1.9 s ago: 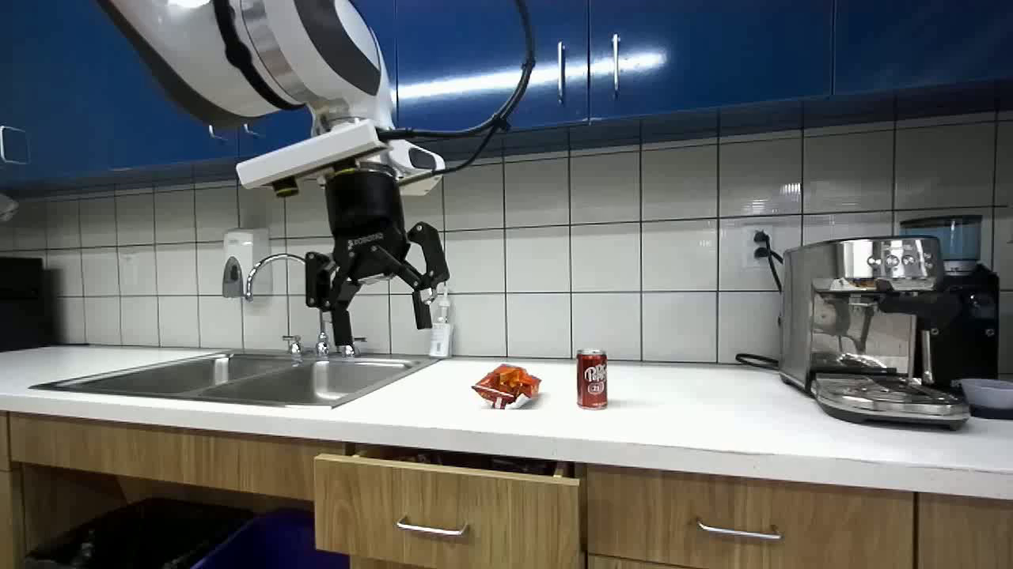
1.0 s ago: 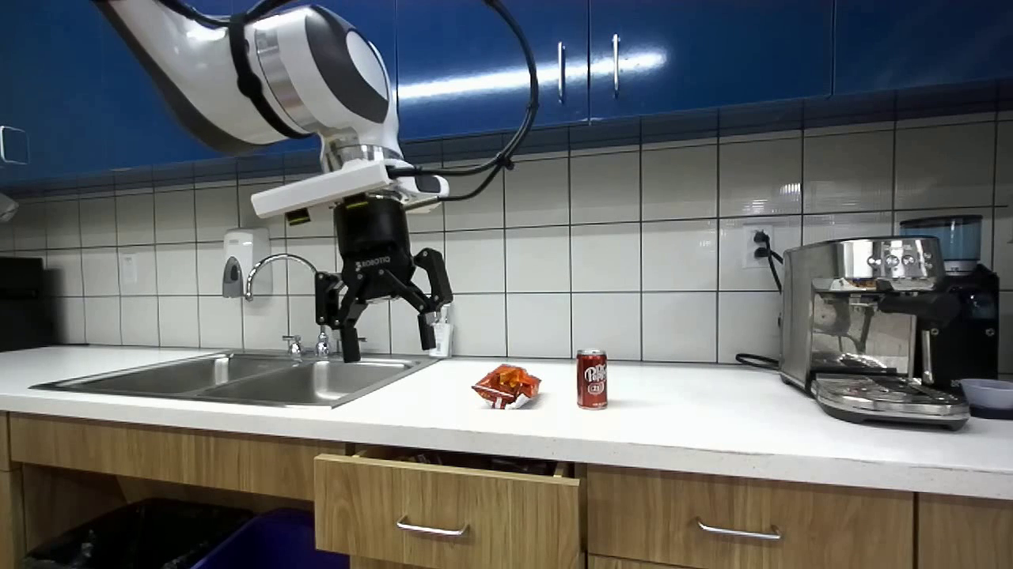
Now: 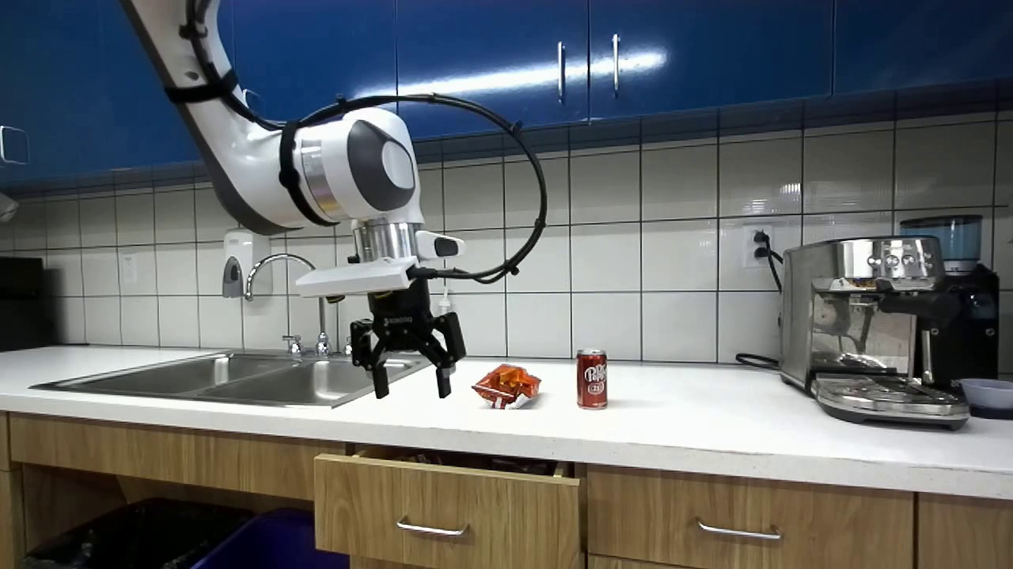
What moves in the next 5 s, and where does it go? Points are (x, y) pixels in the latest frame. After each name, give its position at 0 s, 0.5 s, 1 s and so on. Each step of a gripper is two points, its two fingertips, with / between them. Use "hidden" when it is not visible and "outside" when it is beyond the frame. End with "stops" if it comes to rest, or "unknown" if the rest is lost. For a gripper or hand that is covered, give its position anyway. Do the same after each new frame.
gripper: (444, 395)/(385, 397) (463, 407)/(406, 408) (479, 426)/(424, 427) (480, 434)/(425, 435) (480, 435)/(425, 435) (481, 440)/(426, 441) (481, 452)/(428, 455) stops

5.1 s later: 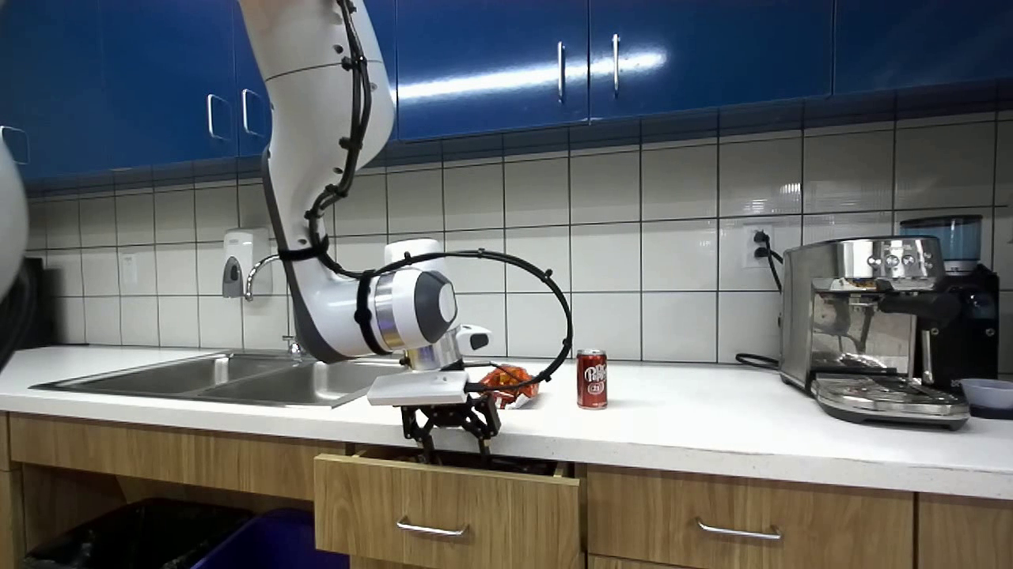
gripper: (483, 457)/(432, 460) (482, 464)/(430, 465) (481, 466)/(431, 465) (482, 465)/(432, 464) (484, 463)/(434, 462) (486, 470)/(436, 470) (486, 472)/(437, 472) (483, 472)/(432, 472) (478, 473)/(428, 471) (474, 478)/(423, 476) (468, 486)/(416, 483)

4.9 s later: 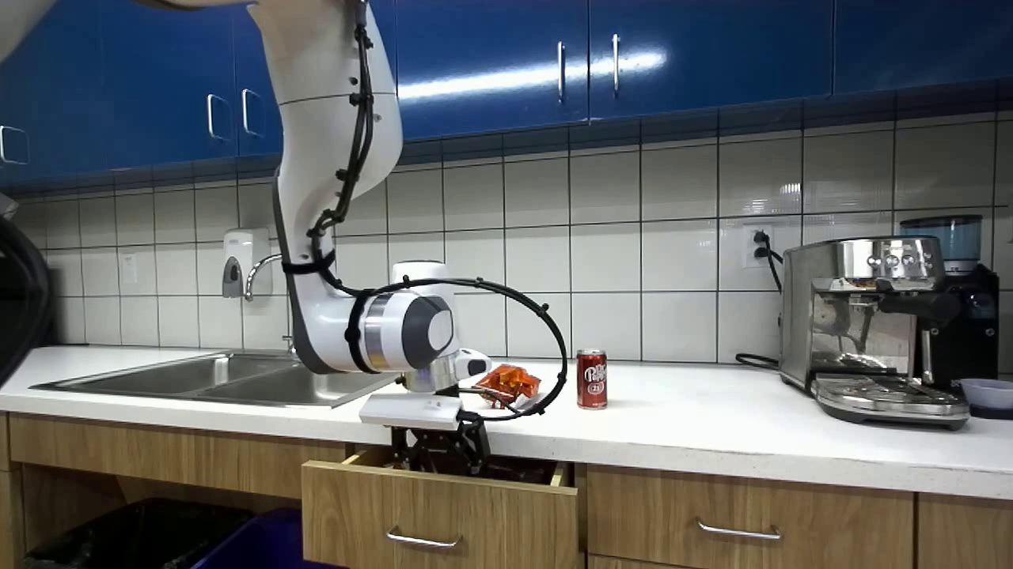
wooden drawer with metal handle: (443, 514) (438, 515) (432, 518) (425, 522) (419, 525) (411, 528) stops
gripper: (469, 485)/(417, 482) (464, 491)/(411, 488) (458, 500)/(403, 496) (446, 514)/(388, 509) (431, 529)/(371, 523) (410, 544)/(348, 537) (404, 551)/(341, 544) (411, 541)/(349, 535) (430, 502)/(370, 497) (460, 459)/(403, 455) (504, 422)/(450, 419)

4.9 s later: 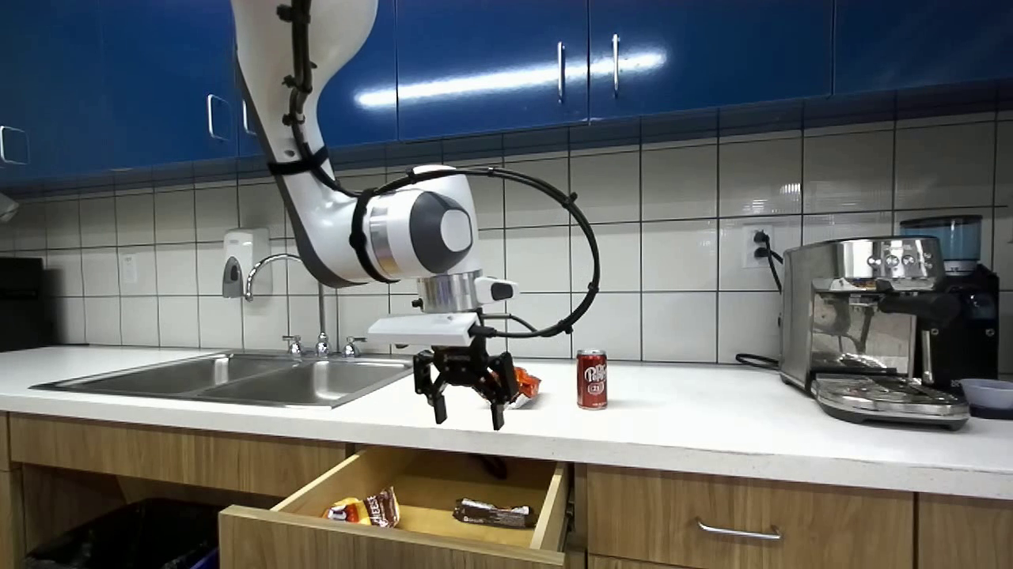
gripper: (497, 427)/(443, 423) (543, 395)/(490, 394) (572, 375)/(520, 374) (595, 355)/(544, 356) (609, 353)/(560, 355) (619, 352)/(572, 356) (618, 346)/(573, 351) (611, 346)/(567, 351) (611, 355)/(568, 360) (611, 367)/(569, 371) (606, 372)/(577, 375)

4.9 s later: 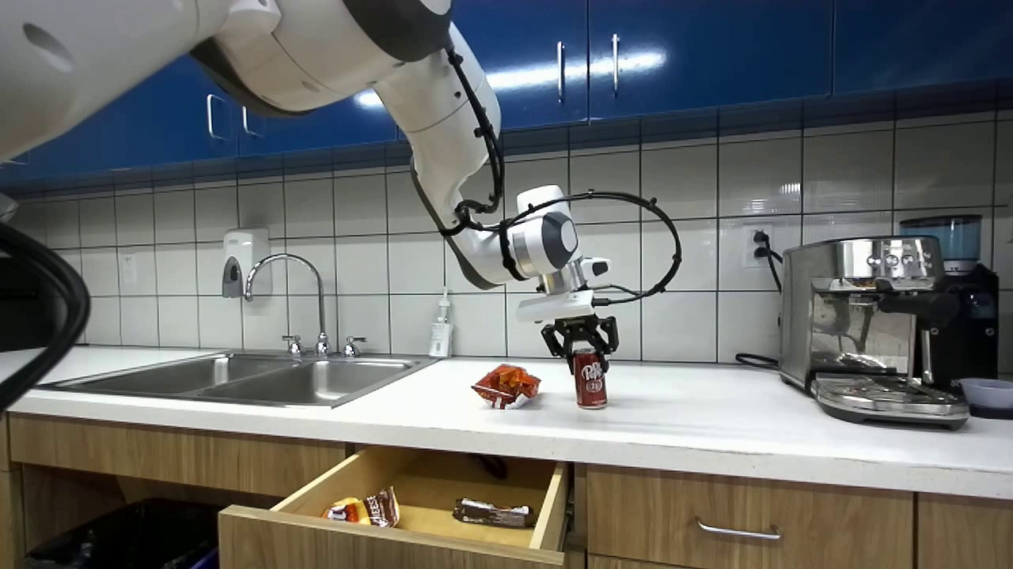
red Dr Pepper can: (589, 378) (588, 377) (582, 373) (555, 375) (524, 381) (492, 399) (471, 416) (459, 438) (451, 462) (443, 487) (440, 498)
gripper: (606, 372)/(577, 375) (605, 372)/(575, 375) (600, 367)/(569, 371) (579, 365)/(547, 370) (542, 371)/(508, 377) (509, 387)/(474, 394) (489, 402)/(453, 409) (475, 427)/(438, 434) (468, 452)/(431, 459) (461, 473)/(424, 478) (458, 490)/(422, 495)

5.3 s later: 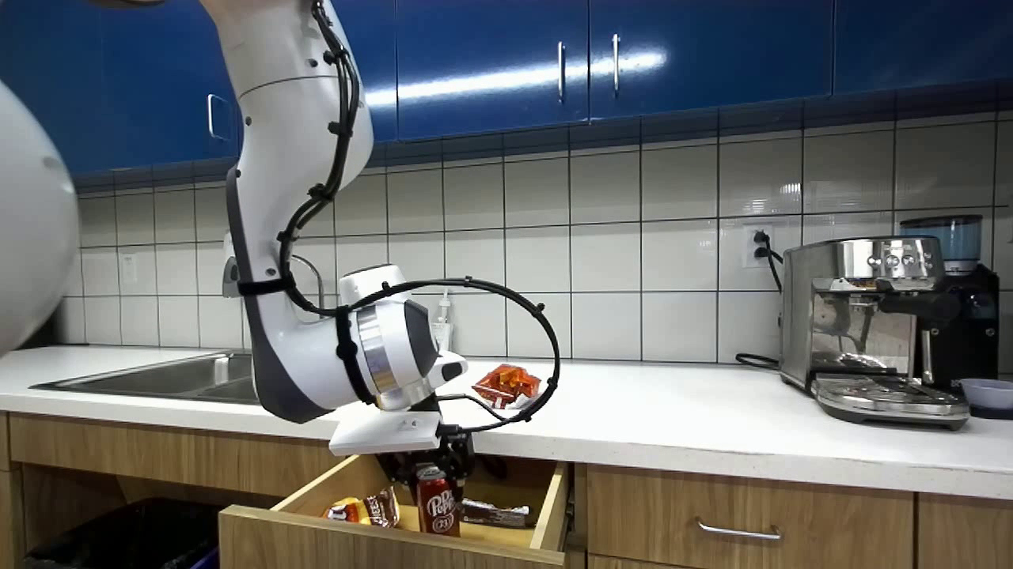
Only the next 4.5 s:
gripper: (456, 497)/(419, 501) (455, 503)/(418, 506) (463, 497)/(408, 502) (464, 487)/(409, 491) (449, 474)/(393, 476) (439, 484)/(379, 485) (438, 484)/(377, 485) (422, 496)/(362, 492) (411, 502)/(354, 492) (410, 502)/(355, 487)

